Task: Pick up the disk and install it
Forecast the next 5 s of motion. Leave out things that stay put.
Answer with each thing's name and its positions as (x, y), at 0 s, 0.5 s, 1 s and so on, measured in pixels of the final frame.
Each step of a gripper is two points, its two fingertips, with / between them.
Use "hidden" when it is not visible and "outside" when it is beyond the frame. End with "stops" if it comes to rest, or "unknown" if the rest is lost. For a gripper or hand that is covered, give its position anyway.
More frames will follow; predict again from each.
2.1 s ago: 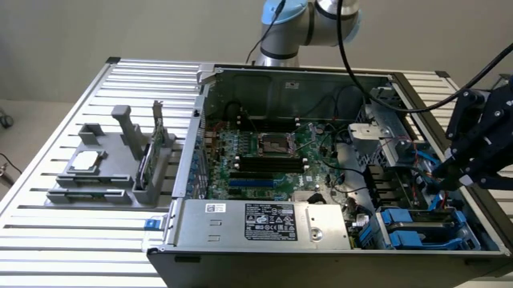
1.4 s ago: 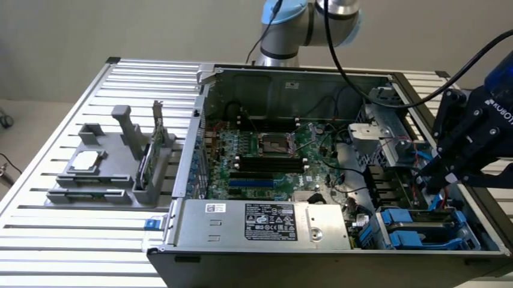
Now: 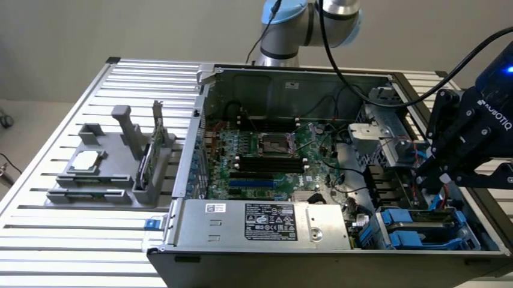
gripper: (426, 188)/(421, 178) (426, 187)/(421, 177) (427, 187)/(422, 177) (430, 190)/(424, 180) (430, 193)/(425, 183) (429, 195)/(424, 185) (428, 194)/(424, 187) (426, 194)/(424, 190) (424, 196)/(422, 191) (422, 198)/(419, 194) (422, 203)/(419, 198)

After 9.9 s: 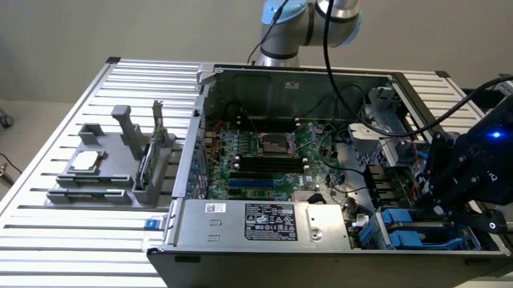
gripper: (422, 212)/(420, 208) (422, 212)/(420, 208) (421, 213)/(419, 208) (422, 214)/(420, 210) (422, 215)/(420, 211) (422, 216)/(420, 211) (421, 216)/(419, 211) (423, 218)/(419, 208) (428, 214)/(423, 204) (424, 211)/(420, 201) (417, 210)/(412, 199)

